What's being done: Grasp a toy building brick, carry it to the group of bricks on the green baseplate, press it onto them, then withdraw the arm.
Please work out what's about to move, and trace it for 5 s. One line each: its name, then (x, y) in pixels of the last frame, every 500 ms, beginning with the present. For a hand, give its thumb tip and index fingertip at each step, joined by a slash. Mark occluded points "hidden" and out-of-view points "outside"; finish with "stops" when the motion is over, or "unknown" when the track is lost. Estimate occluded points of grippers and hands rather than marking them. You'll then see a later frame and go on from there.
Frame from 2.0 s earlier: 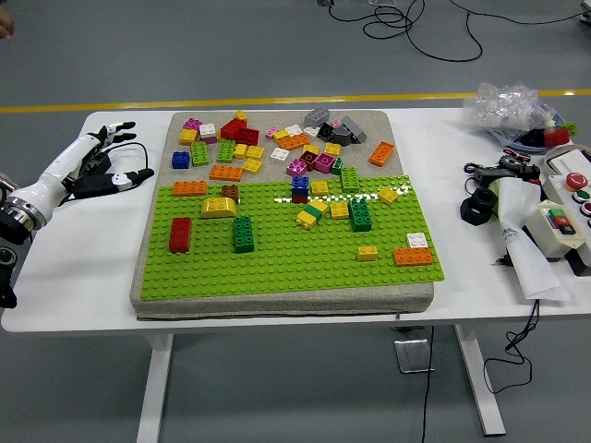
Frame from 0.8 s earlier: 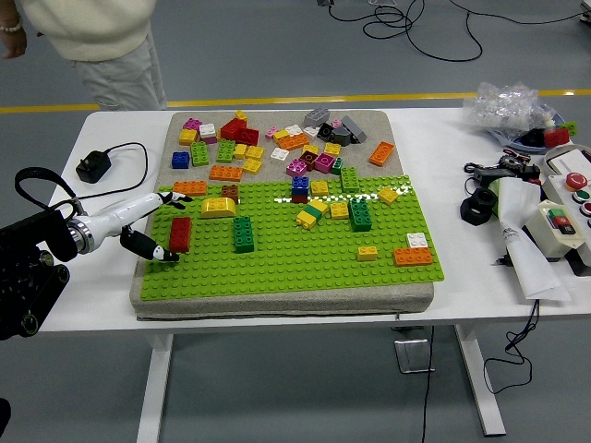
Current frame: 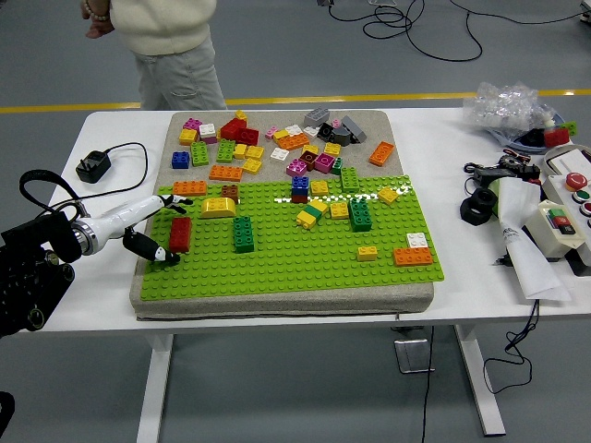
long red brick: (180, 234) (181, 239) (185, 225) (199, 229) (212, 248) (217, 257) stops
white and black robot hand: (179, 258)/(192, 202) (185, 257)/(194, 209) (189, 243)/(197, 204) (202, 247)/(210, 211) (216, 266)/(223, 229) (220, 275)/(228, 236) (221, 279)/(231, 231) (220, 277)/(231, 225) (221, 281)/(233, 229) (222, 280)/(233, 227) (222, 275)/(233, 221)
human hand on the left: (108, 30)/(91, 38) (180, 30)/(168, 36) outside outside outside outside outside outside outside outside outside

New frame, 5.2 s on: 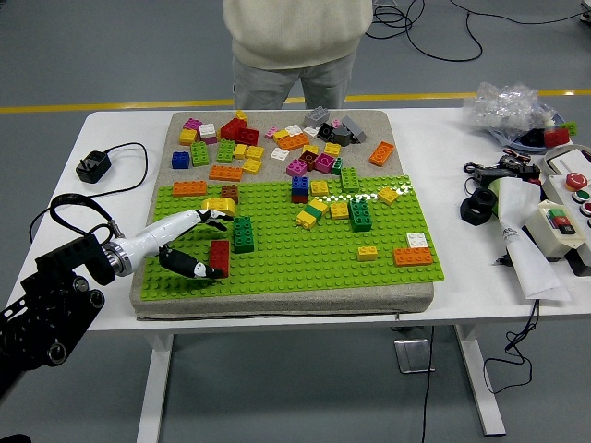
white and black robot hand: (223, 273)/(233, 219) (220, 272)/(224, 223) (227, 278)/(223, 239) (237, 280)/(228, 246) (235, 281)/(226, 249) (231, 284)/(221, 253) (230, 286)/(220, 256) (228, 286)/(219, 256) (229, 288)/(219, 257) (233, 272)/(223, 240) (235, 255)/(228, 217)
human hand on the left: outside outside outside outside outside (166, 121)/(158, 143) (180, 157)/(168, 186) (183, 155)/(168, 186) (183, 155)/(169, 186) (228, 172)/(215, 203) (267, 187)/(252, 217)
human hand on the right: outside outside outside outside outside (384, 98)/(399, 113) (366, 137)/(393, 162) (362, 142)/(389, 172) (366, 146)/(393, 175) stops

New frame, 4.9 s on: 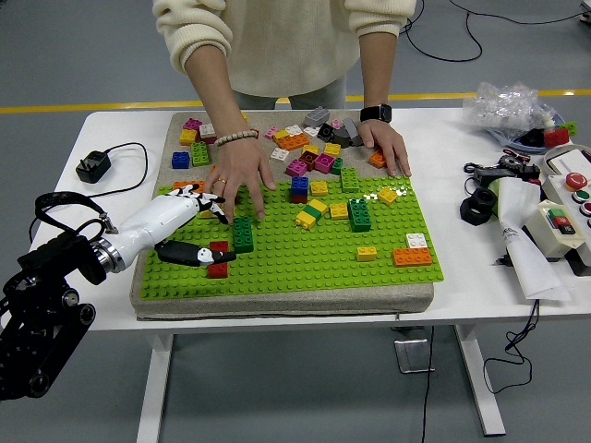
long dark green brick: (243, 234) (200, 216) (201, 228) stops
yellow curved brick: (218, 208) (218, 208) (218, 208) (233, 202) (244, 200) stops
small brown brick: (230, 194) (230, 194) (230, 194) hidden (233, 179) (242, 179) (248, 180) stops
white and black robot hand: (235, 256)/(227, 222) (235, 251)/(232, 197) (209, 242)/(207, 186) (195, 247)/(195, 195) (190, 241)/(193, 201) (192, 239)/(197, 200) (194, 243)/(201, 201) (195, 247)/(201, 204) (196, 250)/(200, 206) (198, 251)/(202, 202) (200, 249)/(204, 202)
human hand on the left: (273, 188)/(261, 219) (240, 184)/(215, 212) (237, 192)/(210, 206) (244, 192)/(224, 203) (245, 179)/(226, 191) (247, 172)/(235, 186) (253, 171)/(247, 189) (262, 171)/(251, 189) (255, 163)/(248, 181) (169, 133)/(168, 147) (121, 121)/(115, 125)

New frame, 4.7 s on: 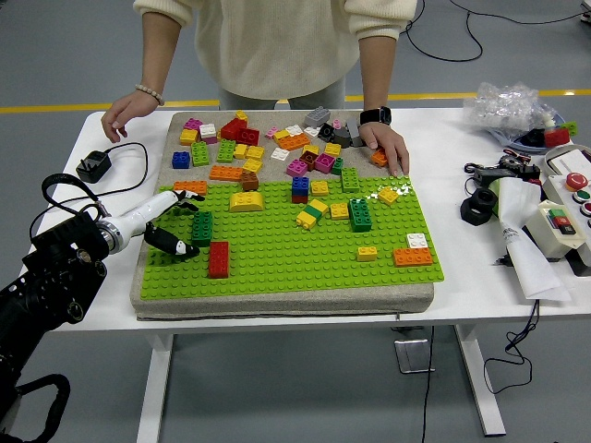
long dark green brick: (201, 228) (200, 230) (200, 229) (202, 224) (201, 211) (208, 211) (228, 220) (242, 236) (244, 249) (242, 256) (240, 258)
white and black robot hand: (199, 251)/(203, 199) (201, 248)/(204, 203) (201, 246)/(204, 205) (202, 240)/(205, 203) (200, 229)/(205, 192) (206, 230)/(213, 192) (225, 240)/(234, 200) (238, 255)/(249, 215) (241, 267)/(251, 228) (239, 274)/(249, 235) (237, 277)/(247, 238)
human hand on the left: (115, 126)/(115, 141) (125, 118)/(116, 115) (129, 116)/(120, 106) stops

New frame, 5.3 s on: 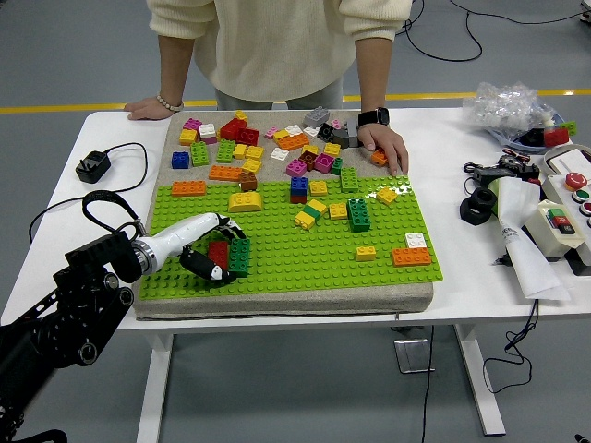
white and black robot hand: (235, 277)/(246, 237) (235, 276)/(244, 238) (237, 277)/(245, 234) (237, 276)/(247, 229) (238, 276)/(247, 229) (238, 277)/(247, 228) (240, 275)/(248, 224) (244, 273)/(252, 219) (250, 268)/(258, 204) (258, 267)/(267, 197) (264, 269)/(274, 198)
human hand on the left: (129, 116)/(125, 108) (129, 116)/(125, 108) (129, 116)/(125, 108) (129, 116)/(125, 108) (129, 116)/(125, 108) (129, 116)/(125, 108) (129, 116)/(125, 108) (129, 116)/(125, 108) (133, 117)/(129, 108) (191, 96)/(188, 96) (242, 79)/(238, 86)

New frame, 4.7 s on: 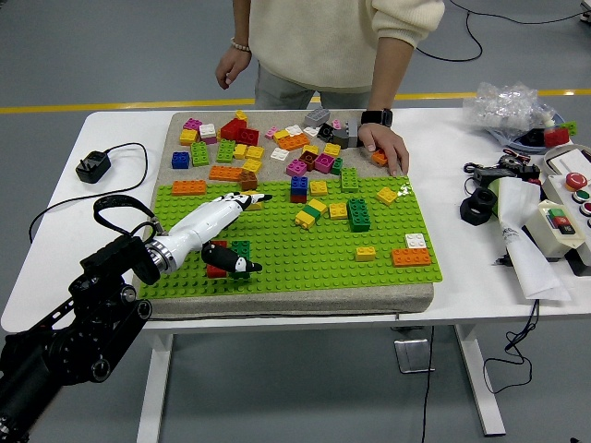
white and black robot hand: (261, 268)/(272, 197) (266, 270)/(275, 200) (268, 278)/(275, 208) (263, 275)/(269, 206) (259, 273)/(262, 205) (259, 273)/(262, 205) (267, 273)/(271, 213) (272, 276)/(266, 236) (273, 279)/(261, 252) (270, 272)/(257, 248) (263, 270)/(251, 246)
human hand on the left: (228, 82)/(225, 89) (252, 77)/(246, 85) (252, 75)/(246, 83) (255, 76)/(248, 85) (257, 76)/(250, 84) stops

